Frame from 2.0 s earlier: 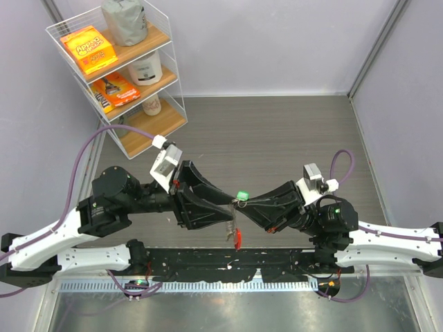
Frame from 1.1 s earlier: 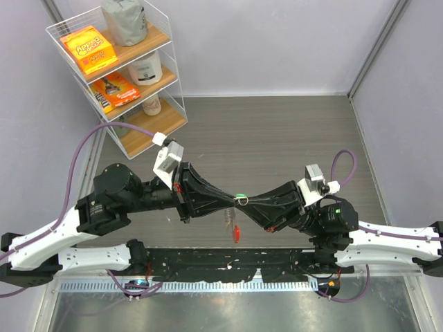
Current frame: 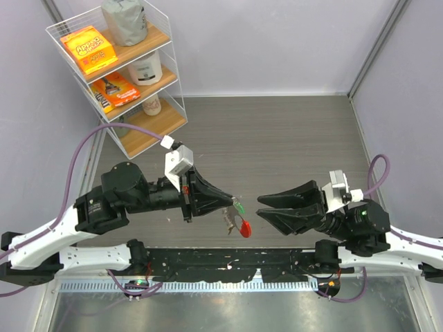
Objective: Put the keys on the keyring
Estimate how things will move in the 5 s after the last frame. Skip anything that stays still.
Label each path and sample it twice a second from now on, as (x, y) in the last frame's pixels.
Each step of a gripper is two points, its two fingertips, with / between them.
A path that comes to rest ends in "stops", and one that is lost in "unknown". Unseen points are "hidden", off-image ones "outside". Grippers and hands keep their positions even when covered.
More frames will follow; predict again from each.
metal keyring with red handle: (237, 219) (233, 227) (227, 236) (230, 237) (217, 239) (216, 237) (225, 234) (231, 236) (234, 243) (232, 247) (233, 248)
key with green tag: (238, 206) (238, 216) (235, 229) (233, 229) (230, 228) (233, 230) (236, 235) (235, 241) (239, 249) (237, 251) (236, 252)
key with yellow tag: (230, 228) (228, 229) (234, 240) (238, 241) (224, 253) (227, 258) (232, 259) (251, 263) (254, 262) (251, 261) (243, 259)
robot's left gripper: (232, 200)/(232, 200) (234, 211)/(234, 211) (231, 219)/(231, 219) (230, 217)/(230, 217) (231, 214)/(231, 214) (233, 213)/(233, 213) (240, 218)/(238, 226) (234, 227)/(232, 236) (229, 226)/(227, 236) (234, 231)/(233, 238) (235, 237)/(235, 237)
robot's right gripper: (256, 210)/(256, 198) (246, 209)/(248, 195) (241, 224)/(240, 211) (235, 225)/(234, 211) (233, 220)/(232, 214) (236, 217)/(236, 216) (239, 221)/(239, 220) (238, 225)/(238, 225) (242, 236)/(242, 235) (237, 238)/(237, 238) (238, 239)/(238, 238)

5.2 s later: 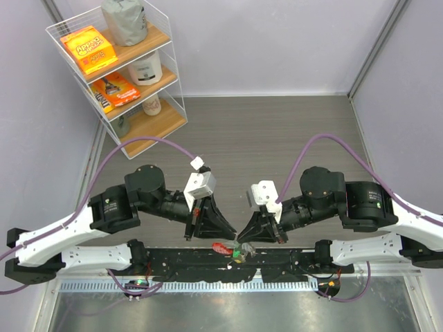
metal keyring with red handle: (233, 248) (229, 243) (225, 231) (225, 202) (236, 194) (235, 197) (230, 197) (229, 189) (233, 178) (244, 171) (258, 167)
key with green tag: (236, 252) (229, 236) (228, 222) (232, 198) (236, 185) (235, 187) (235, 188) (234, 186) (236, 177) hidden hidden
key with yellow tag: (239, 259) (240, 251) (222, 239) (219, 206) (230, 208) (227, 211) (214, 203) (215, 199) (226, 195) (245, 191) (262, 185)
robot's left gripper: (235, 236)/(235, 236) (222, 227)/(222, 227) (223, 210)/(223, 210) (229, 183)/(229, 183) (229, 177)/(229, 177) (230, 179)/(230, 179) (229, 178)/(229, 178) (211, 167)/(221, 177) (185, 168)/(196, 176) (180, 175)/(190, 182) (179, 178)/(189, 184)
robot's right gripper: (239, 239)/(239, 238) (259, 235)/(256, 218) (241, 230)/(240, 215) (241, 219)/(246, 201) (235, 207)/(246, 187) (230, 206)/(236, 192) (236, 199)/(236, 198) (234, 196)/(234, 195) (241, 179)/(242, 178) (245, 163)/(246, 163) (264, 160)/(265, 160)

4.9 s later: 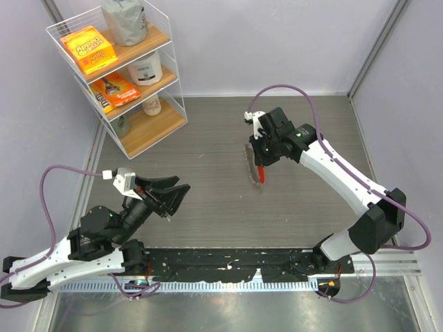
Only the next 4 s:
metal keyring with red handle: (254, 166) (270, 168) hidden hidden hidden (242, 194) stops
key with green tag: hidden hidden hidden (243, 167) hidden (228, 194) stops
key with yellow tag: (260, 188) (268, 175) hidden hidden (267, 178) hidden hidden hidden (267, 178)
robot's left gripper: (179, 177)/(189, 184) (179, 179)/(190, 185) (179, 181)/(189, 188) (177, 184)/(186, 190) (176, 185)/(185, 190) (173, 180)/(184, 188) (166, 172)/(187, 186) (161, 168)/(183, 184) (158, 168)/(181, 185)
robot's right gripper: (258, 163)/(259, 163) (266, 161)/(267, 160) (252, 170)/(253, 169) (239, 186)/(243, 183) (229, 200)/(241, 192) (231, 187)/(253, 171) (249, 176)/(273, 160) (250, 164)/(276, 150) (247, 160)/(274, 146)

